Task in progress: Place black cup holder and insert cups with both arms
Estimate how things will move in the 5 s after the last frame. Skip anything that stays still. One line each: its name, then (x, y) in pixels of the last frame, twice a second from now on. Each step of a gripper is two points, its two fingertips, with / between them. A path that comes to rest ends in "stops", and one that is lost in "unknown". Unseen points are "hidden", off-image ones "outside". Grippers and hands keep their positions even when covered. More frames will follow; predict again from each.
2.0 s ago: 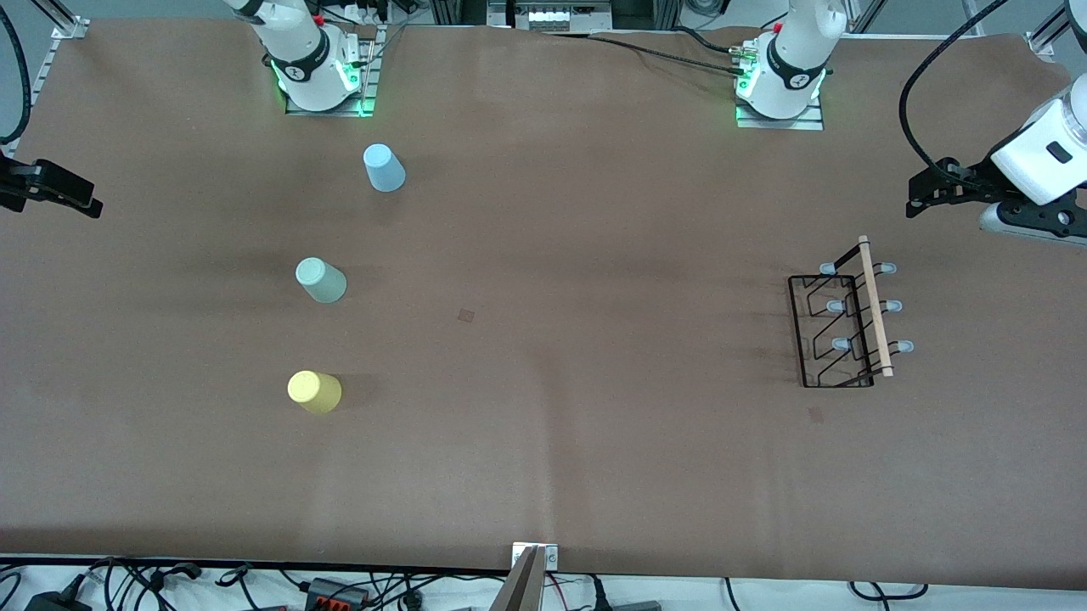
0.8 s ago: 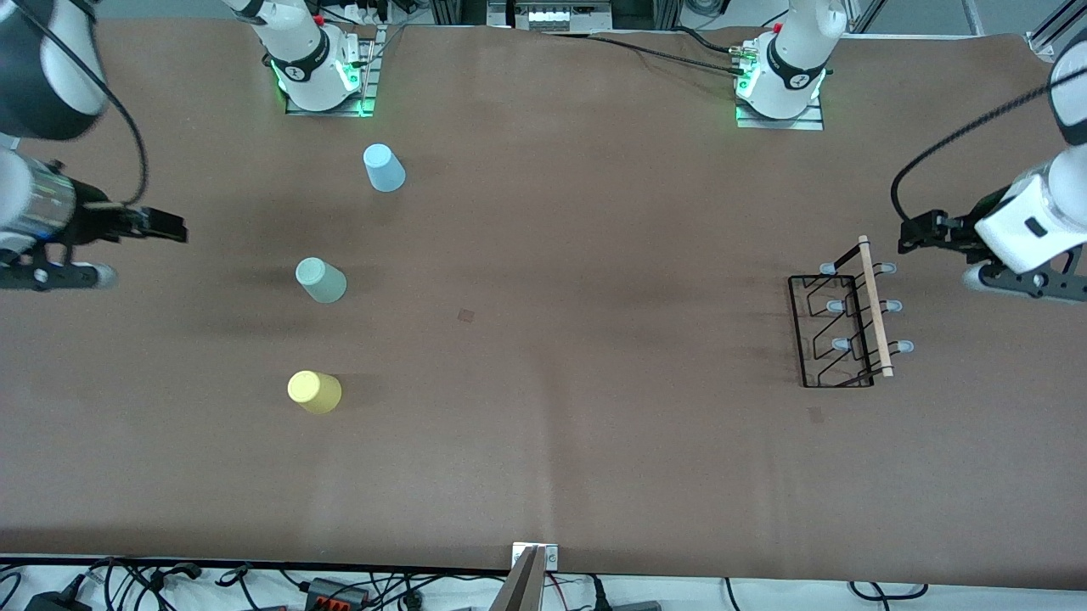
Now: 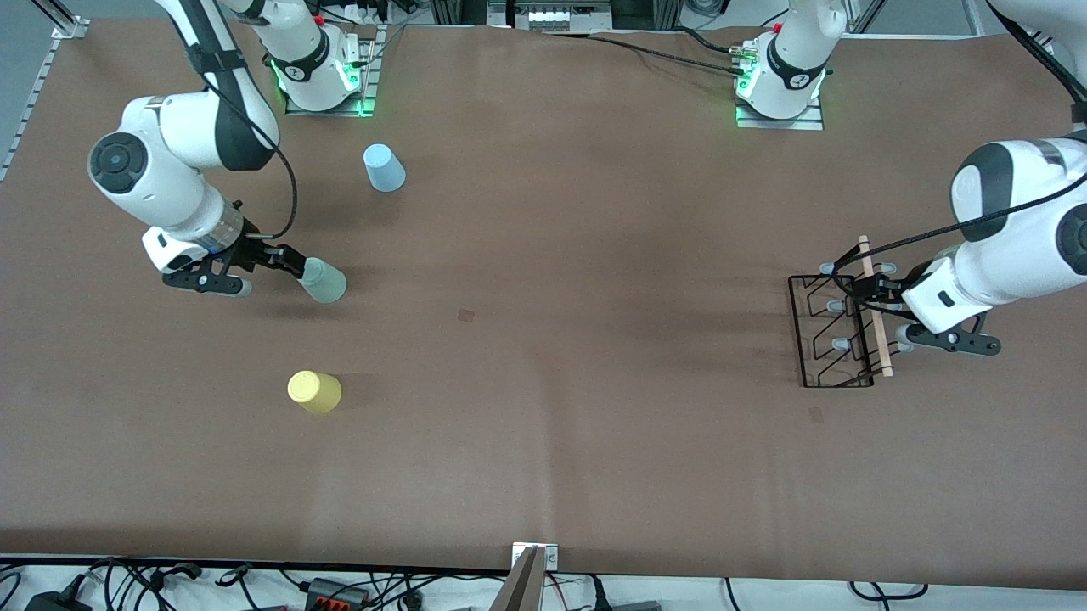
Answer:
black wire cup holder with wooden handle: (844, 319) (844, 319) (847, 320) (801, 318) (664, 302) (551, 287) (533, 283) stops
mint green cup: (321, 280) (321, 280) (321, 280) (321, 280) (322, 280) (323, 280) (317, 283) (293, 263) (336, 229) (398, 220) (464, 216)
robot's left gripper: (858, 300)/(911, 308) (847, 303)/(887, 310) (865, 307)/(873, 308) (837, 299)/(846, 301) (652, 280)/(661, 282) (544, 267)/(552, 268) (524, 261)/(532, 263) (513, 268)/(551, 273) (637, 294)/(692, 301) (768, 325)/(821, 344) (819, 298)/(871, 316)
robot's right gripper: (252, 269)/(298, 275) (274, 276)/(317, 282) (284, 277)/(326, 283) (300, 274)/(341, 281) (299, 274)/(340, 281) (302, 276)/(337, 282) (300, 281)/(330, 285) (268, 257)/(301, 260) (305, 222)/(339, 230) (445, 177)/(476, 192) (480, 199)/(508, 214)

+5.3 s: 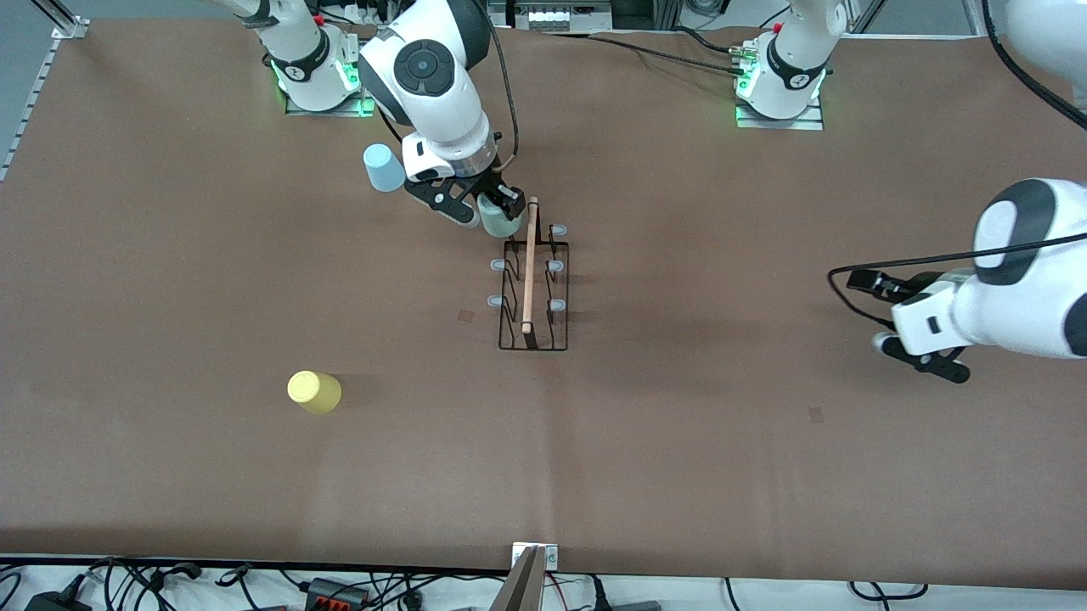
mint green cup: (499, 214) (501, 241) stops
yellow cup: (314, 392) (314, 392) (314, 392) (314, 392) (314, 392) (314, 394) (315, 394) (384, 346) (457, 310) (486, 306) (499, 308)
robot's left gripper: (852, 283)/(902, 302) (910, 243)/(964, 263) (979, 219)/(1050, 238) (966, 224)/(1034, 243) (969, 220)/(1035, 238) (973, 215)/(1037, 232) (960, 220)/(1022, 237) (954, 219)/(1015, 237) (954, 218)/(1016, 236) (954, 218)/(1015, 236) (937, 218)/(1003, 239)
robot's right gripper: (483, 200)/(512, 215) (438, 222)/(481, 242) (263, 305)/(313, 307) (266, 369)/(315, 363) (276, 387)/(323, 381) (285, 390)/(329, 384) (286, 400)/(320, 395) (352, 334)/(389, 336) (443, 292)/(476, 303) (477, 286)/(509, 297) (446, 299)/(494, 315)

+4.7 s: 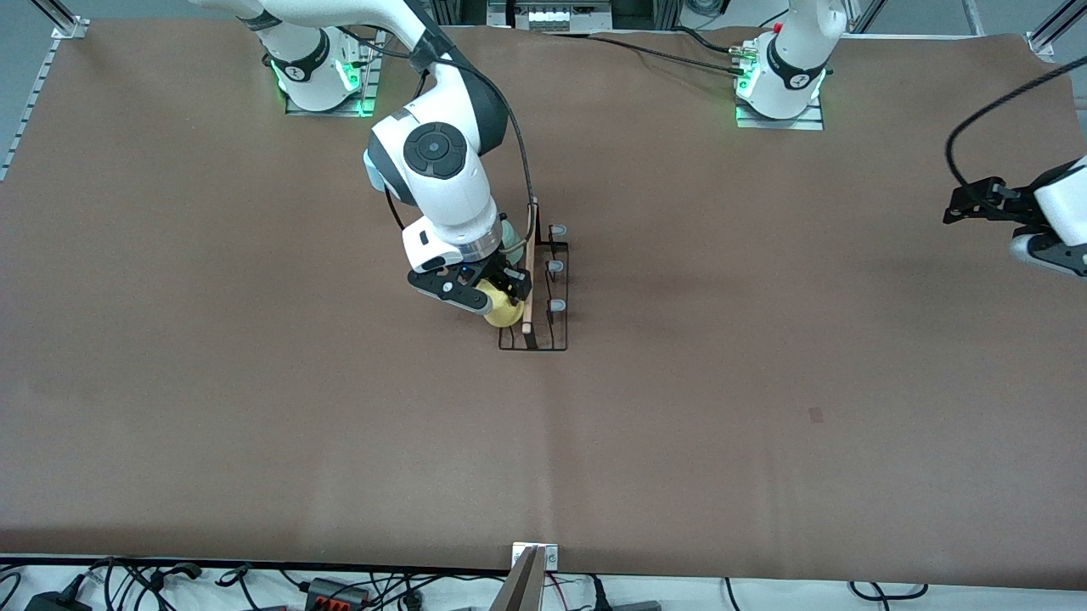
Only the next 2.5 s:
robot's right gripper: (479, 288)/(515, 301) (348, 307)/(401, 321) (48, 262)/(115, 269) (33, 219)/(101, 225) (43, 225)/(112, 230) (55, 227)/(123, 230)

